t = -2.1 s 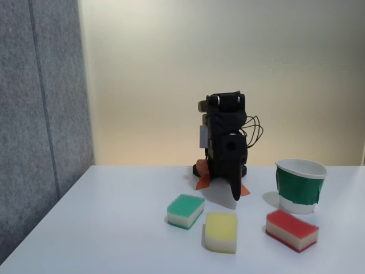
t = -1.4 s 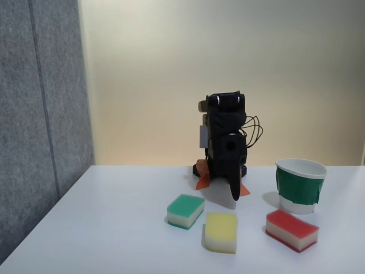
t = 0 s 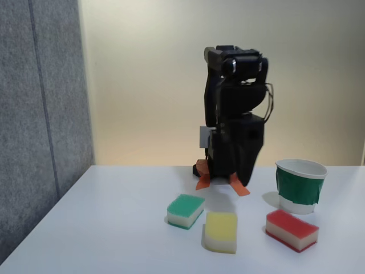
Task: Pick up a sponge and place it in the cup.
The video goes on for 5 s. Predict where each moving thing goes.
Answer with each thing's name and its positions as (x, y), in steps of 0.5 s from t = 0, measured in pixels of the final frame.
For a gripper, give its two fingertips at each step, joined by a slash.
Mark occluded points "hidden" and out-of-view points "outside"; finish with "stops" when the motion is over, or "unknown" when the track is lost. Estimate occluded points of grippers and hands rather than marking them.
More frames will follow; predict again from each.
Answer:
red and white sponge: (292, 230) (292, 230) (292, 230) (292, 230) (292, 230) (292, 230) (292, 230) (297, 231) (306, 218) (303, 184) (305, 152)
black robot gripper: (243, 184)/(245, 186) (248, 176)/(282, 195) (242, 173)/(308, 203) (244, 177)/(317, 199) (248, 180)/(317, 193) (245, 193)/(312, 205) (244, 213)/(310, 224) (265, 224)/(311, 230) (293, 215)/(312, 216) (290, 179)/(310, 180) (294, 148)/(312, 148)

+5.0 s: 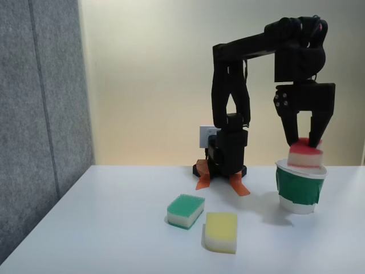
red and white sponge: (305, 152) (306, 149) (306, 155) (302, 167) (299, 179) stops
black robot gripper: (294, 148)/(312, 148) (296, 144)/(313, 145) (301, 144)/(314, 145) (305, 145)/(314, 147) (309, 146)/(314, 148) (267, 175)/(270, 178) (233, 199)/(234, 201) (229, 198)/(229, 200) (228, 197)/(229, 200) (230, 198)/(230, 200) (231, 198)/(232, 201)

